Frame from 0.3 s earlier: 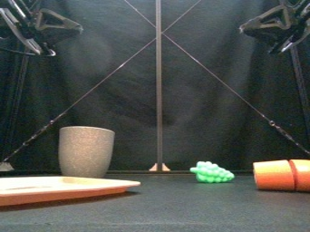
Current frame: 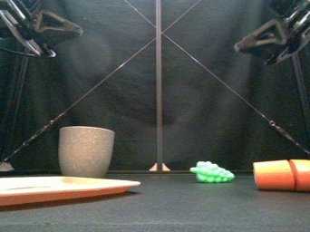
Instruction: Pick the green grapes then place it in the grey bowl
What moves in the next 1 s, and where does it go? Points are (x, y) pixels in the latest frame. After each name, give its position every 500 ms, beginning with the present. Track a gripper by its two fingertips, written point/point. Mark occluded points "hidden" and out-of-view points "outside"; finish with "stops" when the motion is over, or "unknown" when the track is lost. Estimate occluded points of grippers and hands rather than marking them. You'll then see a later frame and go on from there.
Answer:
left gripper: (81, 31)/(81, 33) (82, 36)/(81, 39) (83, 38)/(82, 41)
right gripper: (236, 46)/(237, 50) (216, 100)/(218, 102) (206, 141)/(209, 143)

